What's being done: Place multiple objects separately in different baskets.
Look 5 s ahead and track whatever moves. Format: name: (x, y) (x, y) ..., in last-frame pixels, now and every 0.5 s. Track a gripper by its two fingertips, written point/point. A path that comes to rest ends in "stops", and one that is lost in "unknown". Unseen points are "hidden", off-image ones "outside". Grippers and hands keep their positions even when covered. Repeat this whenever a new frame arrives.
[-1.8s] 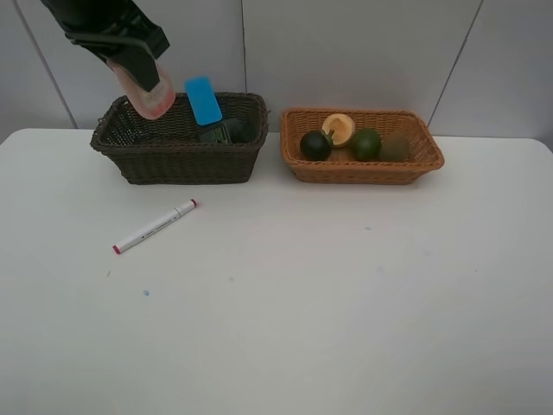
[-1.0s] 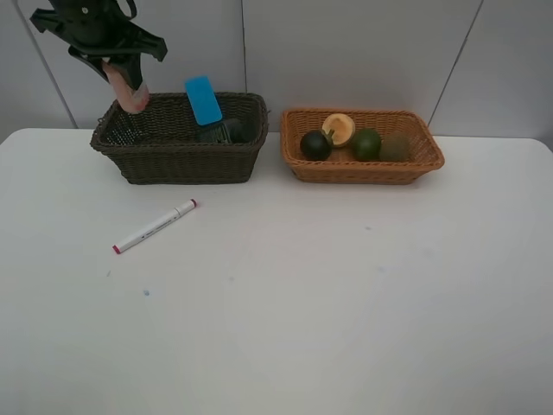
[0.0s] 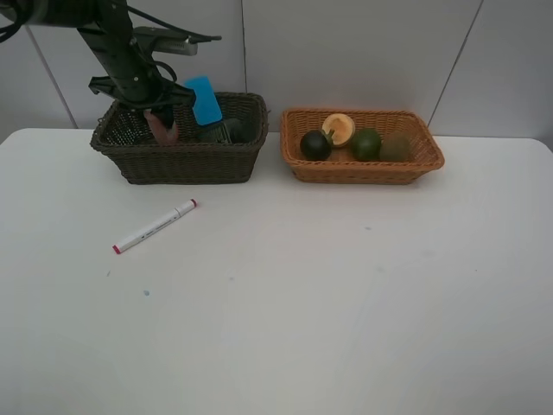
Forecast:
pink bottle with white cap: (159, 123) (171, 127) (183, 131) (188, 132) stops
black robot gripper: (169, 128)/(148, 124) (173, 122)/(142, 118) (177, 116)/(137, 112) (157, 113)/(117, 105) (121, 113)/(87, 98) (110, 172)/(79, 154) (137, 218)/(109, 199) (155, 228)/(128, 209) (171, 235)/(145, 216) (161, 238)/(139, 219) (161, 240)/(140, 221)

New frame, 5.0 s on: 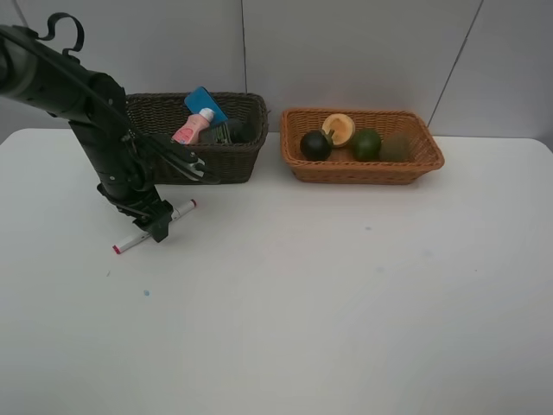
white marker with red ends: (155, 227) (155, 227) (155, 227) (155, 227) (155, 227) (157, 229) (157, 229) (140, 196) (131, 142) (150, 64) (157, 60)
black robot gripper: (162, 240)/(140, 221) (163, 243)/(141, 224) (164, 246)/(143, 227) (165, 250)/(143, 231) (163, 249)/(143, 232) (158, 240)/(151, 233) (158, 239)/(151, 233) (138, 209)/(132, 202) (128, 158)/(121, 151) (150, 80)/(143, 73) (159, 73)/(152, 66)

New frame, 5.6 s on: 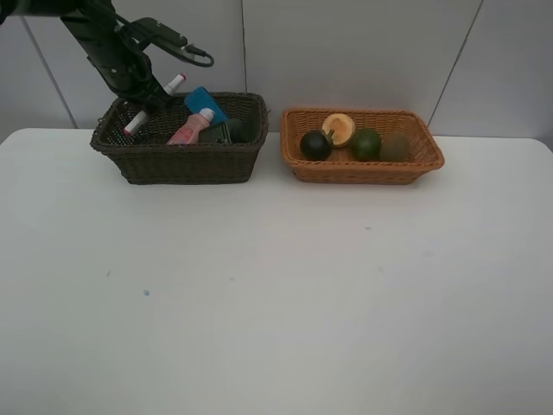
white marker with red ends: (155, 105) (152, 120) (156, 124) (156, 146) stops
black robot gripper: (157, 111)/(150, 105) (158, 128)/(151, 121) (162, 131)/(155, 124) (172, 141)/(143, 124) (170, 131)/(138, 114) (148, 69)/(105, 50) (97, 40)/(52, 14) (55, 72)/(7, 42) outside outside outside

